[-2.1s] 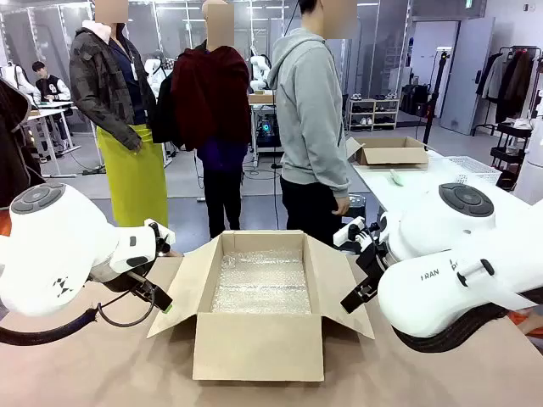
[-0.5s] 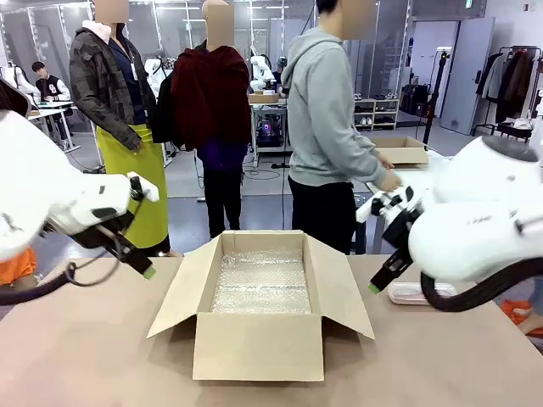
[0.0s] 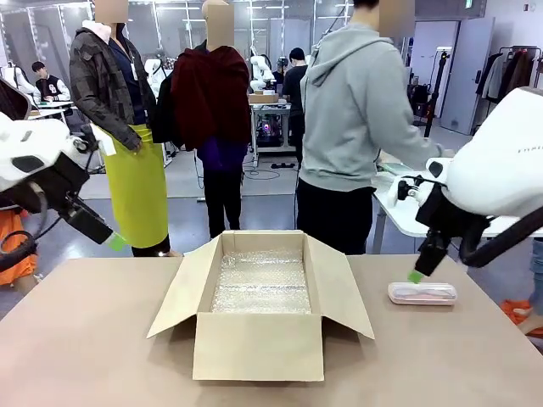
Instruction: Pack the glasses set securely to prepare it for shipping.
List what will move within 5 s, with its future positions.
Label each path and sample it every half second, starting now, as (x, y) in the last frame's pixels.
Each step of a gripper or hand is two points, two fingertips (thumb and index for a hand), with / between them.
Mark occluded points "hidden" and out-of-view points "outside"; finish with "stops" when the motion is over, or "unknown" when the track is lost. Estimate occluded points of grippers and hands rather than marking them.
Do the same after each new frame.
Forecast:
pink glasses case with clear lid: (423, 293) (423, 293) (423, 293) (423, 293) (423, 293) (423, 293) (423, 293) (422, 290) (422, 284) (421, 249) (419, 245)
green glasses case with clear lid: (392, 170) hidden hidden (384, 138) (372, 132) (372, 128) (380, 128) (382, 129) (380, 130) (376, 136) hidden
hand on the left: (451, 156)/(458, 161) outside outside (394, 120)/(397, 124) (375, 121)/(380, 124) (372, 122)/(378, 125) (383, 121)/(390, 126) (386, 125)/(392, 131) (384, 133)/(387, 140) (384, 137)/(387, 143) (381, 138)/(384, 146)
hand on the right: outside outside outside outside (358, 131)/(363, 134) (364, 130)/(369, 134) (373, 131)/(380, 136) (374, 136)/(382, 142) (372, 144)/(380, 152) stops
robot's left gripper: (119, 249)/(100, 227) (112, 233)/(100, 209) stops
robot's right gripper: (422, 254)/(411, 278) (441, 259)/(455, 283) (442, 256)/(454, 280) (442, 266)/(455, 287) (431, 273)/(440, 293) (428, 279)/(436, 299) (423, 285)/(429, 306) (421, 293)/(427, 308) (421, 286)/(426, 301) (419, 251)/(424, 264) (416, 245)/(421, 257)

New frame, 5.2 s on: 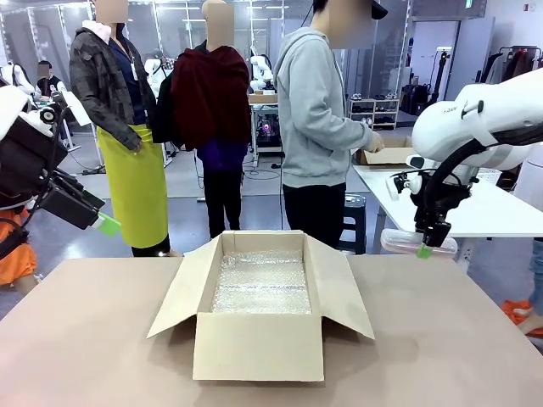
pink glasses case with clear lid: (418, 243) (381, 230) (330, 224) (283, 236) (270, 254) (266, 268) (268, 280) stops
robot's right gripper: (417, 245)/(422, 257) (404, 236)/(409, 249) (322, 223)/(326, 234) (280, 234)/(279, 244) (270, 253)/(268, 264) (269, 271)/(267, 282) (271, 268)/(268, 284) (271, 267)/(268, 283) (272, 267)/(269, 283) (272, 267)/(269, 283) (275, 248)/(272, 265)

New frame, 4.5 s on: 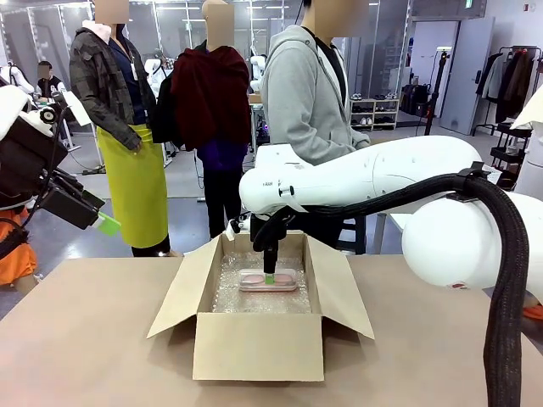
robot's right gripper: (272, 267)/(269, 283) (275, 248)/(272, 265) (300, 215)/(294, 231) (354, 195)/(338, 210) (452, 205)/(420, 216) (477, 208)/(439, 218) stops

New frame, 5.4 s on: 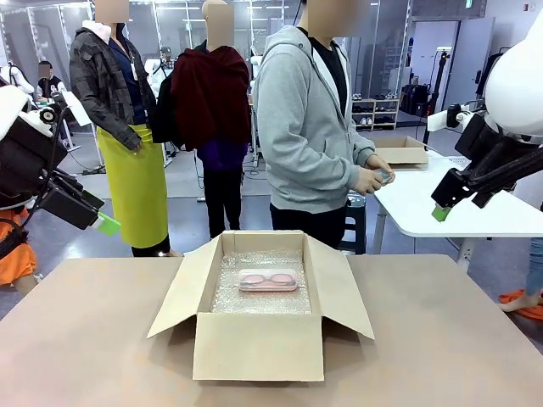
green glasses case with clear lid: (381, 176) (399, 218) (413, 250) (418, 268) (423, 285) (426, 296) stops
hand on the left: (377, 174)/(383, 181) (393, 214)/(401, 223) (395, 237)/(403, 246) (378, 232)/(381, 242) (361, 228)/(359, 239) (355, 221)/(350, 232) (370, 210)/(369, 219) (399, 207)/(409, 209) (397, 207)/(406, 209) (391, 192)/(396, 195) (392, 168)/(396, 173)
hand on the right: (384, 170)/(391, 180) (380, 178)/(387, 185) (376, 179)/(383, 185) (374, 171)/(381, 178) (371, 163)/(378, 170) (369, 157)/(376, 164) (369, 155)/(375, 162) (372, 158)/(378, 165) (375, 166)/(381, 173) (377, 168)/(382, 175) (381, 160)/(387, 166)
robot's right gripper: (477, 207)/(439, 217) (477, 207)/(439, 217) (477, 207)/(439, 217) (477, 207)/(439, 217) (477, 207)/(439, 217) (478, 207)/(440, 217) (470, 214)/(434, 221) (466, 221)/(433, 228) (463, 246)/(433, 252) (463, 255)/(433, 261) (457, 256)/(431, 264)

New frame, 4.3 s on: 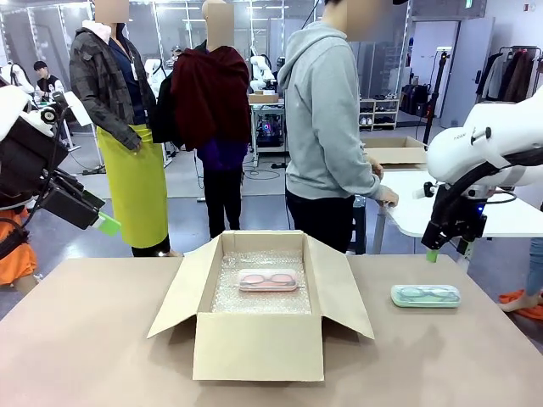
green glasses case with clear lid: (426, 296) (426, 296) (426, 296) (426, 296) (426, 296) (426, 296) (425, 294) (424, 293) (425, 279) (426, 261) (425, 256)
hand on the left: (390, 202)/(396, 203) (391, 178)/(396, 182) (393, 154)/(396, 160) (389, 156)/(391, 161) (367, 181)/(361, 189) (405, 179)/(406, 187) outside outside outside outside outside
hand on the right: (376, 171)/(380, 179) (379, 163)/(385, 170) (383, 155)/(389, 160) outside outside (389, 150)/(397, 155) outside outside outside outside outside
robot's right gripper: (462, 255)/(432, 261) (461, 255)/(432, 261) (440, 264)/(432, 282) (426, 266)/(439, 291) (423, 277)/(434, 301) (424, 283)/(434, 305) (421, 290)/(430, 309) (420, 297)/(424, 306) (419, 269)/(424, 283) (419, 256)/(422, 269) (418, 256)/(421, 269)

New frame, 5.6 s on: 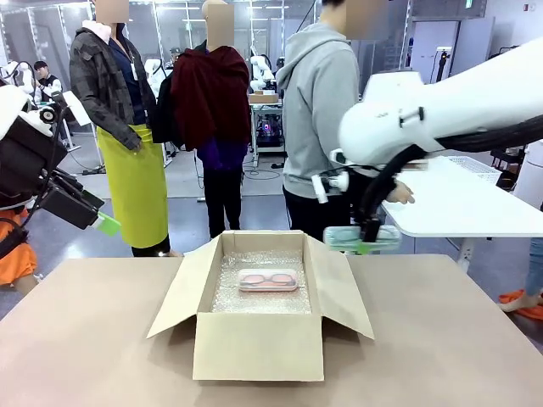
green glasses case with clear lid: (362, 238) (291, 246) (264, 266) (260, 278) (260, 286) (260, 294) stops
shallow open cardboard box: (391, 151) hidden hidden hidden hidden hidden hidden hidden hidden hidden (415, 176)
hand on the left: (407, 194)/(414, 201) (397, 183)/(402, 190) outside outside outside outside (430, 99)/(435, 103) outside outside outside outside
robot's right gripper: (358, 239)/(362, 253) (289, 244)/(289, 257) (260, 264)/(258, 277) (260, 285)/(258, 298) (260, 291)/(258, 304) (259, 285)/(256, 304) (259, 284)/(255, 304) (259, 284)/(256, 304) (259, 284)/(256, 304) (260, 284)/(256, 303) (273, 254)/(269, 273)

